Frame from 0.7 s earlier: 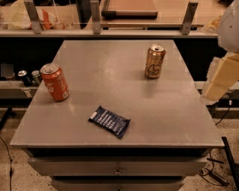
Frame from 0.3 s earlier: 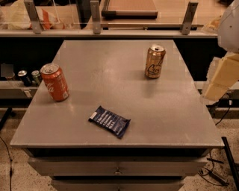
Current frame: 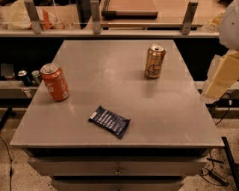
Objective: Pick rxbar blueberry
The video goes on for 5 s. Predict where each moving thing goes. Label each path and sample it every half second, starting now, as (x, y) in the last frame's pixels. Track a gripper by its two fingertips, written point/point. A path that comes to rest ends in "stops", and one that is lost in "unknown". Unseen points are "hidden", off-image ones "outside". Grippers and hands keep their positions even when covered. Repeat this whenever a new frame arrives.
robot gripper: (207, 100)/(204, 28) (182, 107)/(185, 42) (161, 114)/(169, 54) (148, 119)/(159, 61) (132, 125)/(147, 68) (109, 131)/(130, 77) (90, 132)/(111, 80) (90, 133)/(112, 84) (91, 134)/(114, 88) (94, 134)/(115, 93) (100, 129)/(114, 102)

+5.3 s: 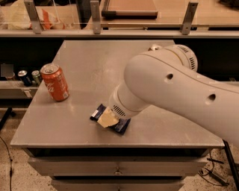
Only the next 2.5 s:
dark blue rxbar blueberry bar: (111, 119) (114, 115) (115, 109) (116, 100) (119, 92) (120, 87)
robot gripper: (103, 125)/(114, 107) (108, 122)/(116, 109) (108, 116)/(117, 102) (110, 107)/(119, 93) (113, 99)/(121, 85) (114, 94)/(123, 81)

